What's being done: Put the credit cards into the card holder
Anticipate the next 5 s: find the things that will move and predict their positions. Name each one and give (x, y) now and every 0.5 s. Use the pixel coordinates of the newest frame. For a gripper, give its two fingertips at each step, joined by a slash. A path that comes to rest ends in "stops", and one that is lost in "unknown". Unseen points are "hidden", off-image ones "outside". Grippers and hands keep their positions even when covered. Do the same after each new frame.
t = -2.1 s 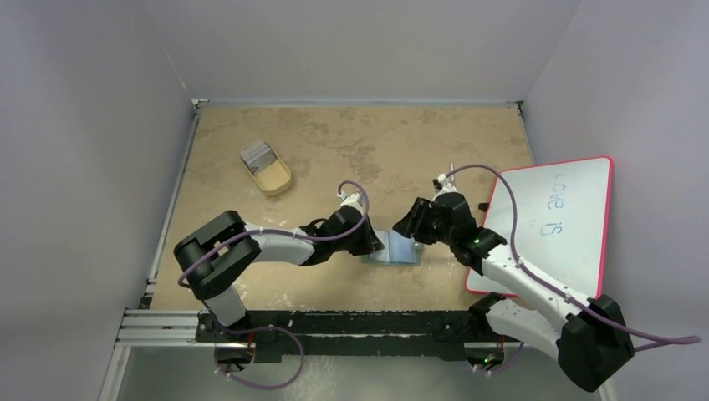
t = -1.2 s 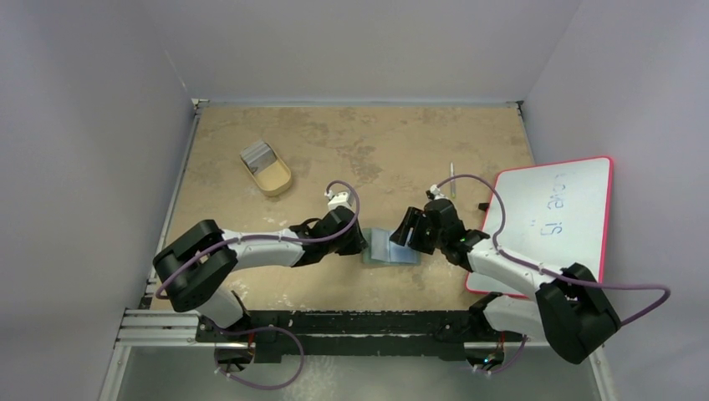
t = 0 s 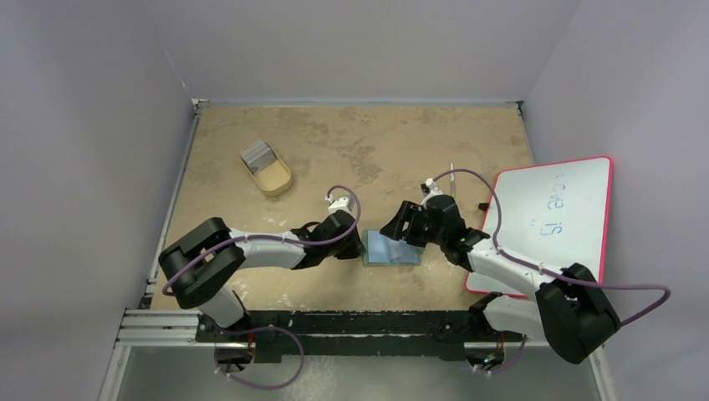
silver credit card: (261, 162) (261, 162) hidden hidden hidden (260, 163) (259, 163) (258, 162) (255, 160) (271, 165) (299, 175)
robot's left gripper: (363, 249)/(365, 249) (357, 240)/(360, 240) (313, 203)/(324, 202) (250, 159)/(271, 159) (240, 163)/(260, 169) (242, 156)/(261, 163) (244, 153)/(262, 161) (248, 153)/(257, 157) (255, 155)/(256, 155) (264, 156)/(265, 157) (293, 172)/(294, 171)
robot's right gripper: (381, 231)/(396, 235) (384, 232)/(399, 236) (401, 232)/(417, 236) (399, 210)/(416, 213) (400, 211)/(416, 213) (398, 213)/(415, 215) (396, 210)/(413, 212) (395, 211)/(412, 213) (394, 212)/(411, 213) (392, 216)/(409, 218) (404, 217)/(423, 222)

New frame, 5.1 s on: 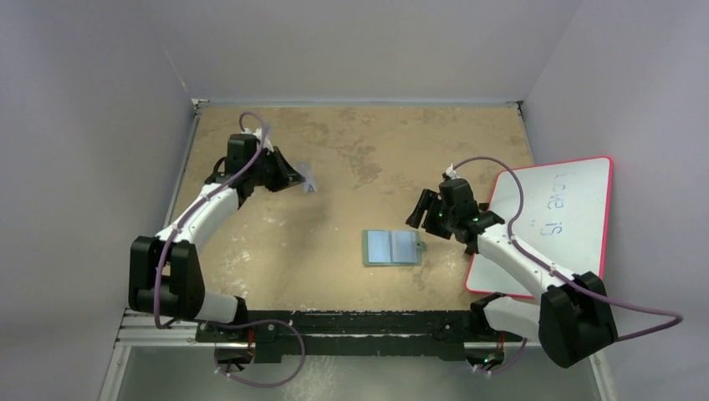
green card holder: (392, 248) (386, 249) (378, 251) stops
silver credit card: (307, 177) (340, 202) (363, 234) (368, 243) (370, 249) (370, 252) (369, 253) (369, 251) (373, 248) stops
robot's left gripper: (304, 179)/(305, 179) (351, 208)/(352, 207) (364, 236)/(365, 235) (366, 250)/(367, 249) (366, 252)/(367, 251) (367, 253)/(368, 253) (362, 253)/(363, 253) (363, 252)/(364, 251) (369, 247)/(369, 247) (373, 249)/(373, 248) (372, 249)/(376, 248)
robot's right gripper: (408, 222)/(426, 228) (404, 235)/(418, 241) (396, 239)/(407, 245) stops

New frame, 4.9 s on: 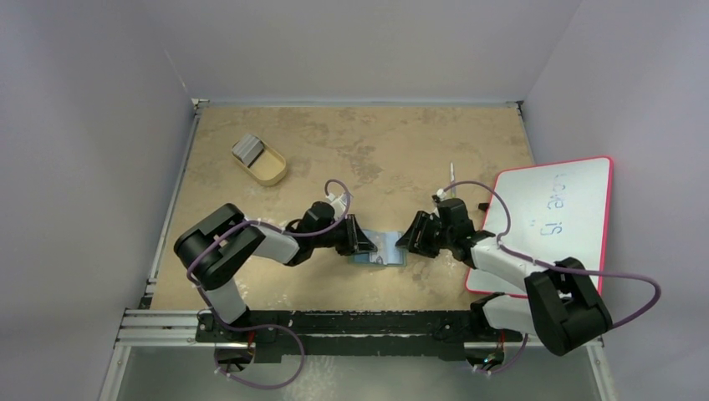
green card holder: (378, 248) (377, 248) (377, 248) (377, 248) (377, 248) (374, 249) (362, 250) stops
robot's left gripper: (374, 249)/(376, 248) (365, 237)/(370, 236) (368, 248)/(369, 248) (366, 243)/(367, 243) (374, 246)/(375, 246) (372, 245)/(379, 243) (359, 241)/(370, 239) (365, 244)/(374, 243) (368, 244)/(374, 243) (365, 241)/(375, 241) (330, 230)/(344, 227)
robot's right gripper: (397, 244)/(407, 248) (401, 247)/(410, 251) (401, 244)/(409, 248) (401, 245)/(408, 248) (400, 244)/(407, 248) (398, 243)/(405, 247) (385, 251)/(393, 253) (388, 248)/(398, 251) (386, 244)/(393, 247) (387, 242)/(398, 246) (387, 240)/(401, 244)

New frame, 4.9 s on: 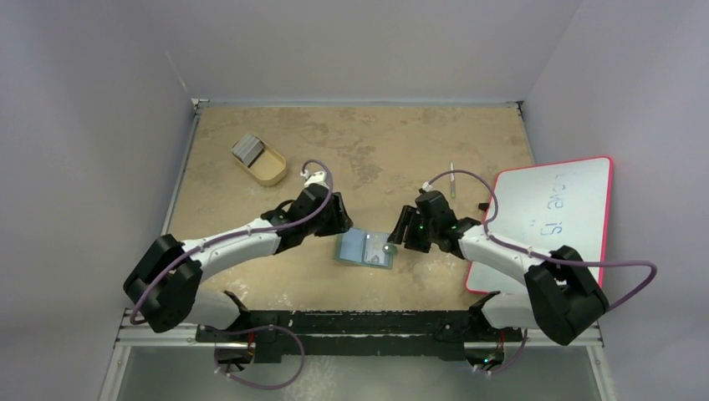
green card holder: (364, 248) (364, 248) (361, 248) (357, 250) (352, 247) (350, 246) (349, 246) (347, 246) (344, 247) stops
silver credit card: (376, 249) (376, 249) (370, 249) (364, 252) (358, 248) (356, 247) stops
robot's left gripper: (338, 225)/(352, 223) (332, 244)/(346, 242) (341, 245)/(342, 244) (333, 245)/(334, 245) (330, 241)/(331, 241) (327, 240)/(328, 240) (327, 241)/(328, 240) (326, 241)/(327, 241) (345, 236)/(348, 235) (340, 233)/(347, 231) (305, 231)/(306, 231)
robot's right gripper: (389, 240)/(403, 245) (383, 242)/(399, 247) (385, 241)/(400, 245) (368, 239)/(385, 241) (364, 246)/(381, 247) (370, 247)/(383, 248) (377, 244)/(385, 245) (384, 240)/(384, 240) stops

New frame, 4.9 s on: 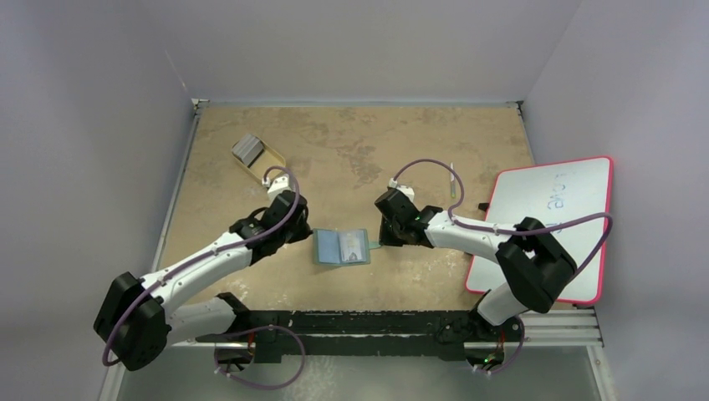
green card holder: (341, 247) (342, 247) (356, 245) (358, 245) (360, 245) (361, 245) (359, 244) (360, 242) (363, 240) stops
robot's left gripper: (307, 227)/(308, 227) (313, 243)/(314, 243) (343, 232)/(343, 231) (352, 237)/(353, 237) (355, 237)/(356, 237) (352, 237)/(354, 236) (342, 242)/(350, 241) (340, 243)/(351, 242) (348, 237)/(355, 237) stops
robot's right gripper: (382, 240)/(382, 240) (381, 241)/(381, 241) (382, 240)/(382, 240) (381, 238)/(381, 238) (373, 232)/(373, 232) (365, 234)/(369, 234) (380, 232)/(385, 233) (375, 235)/(380, 235) (373, 230)/(379, 231) stops

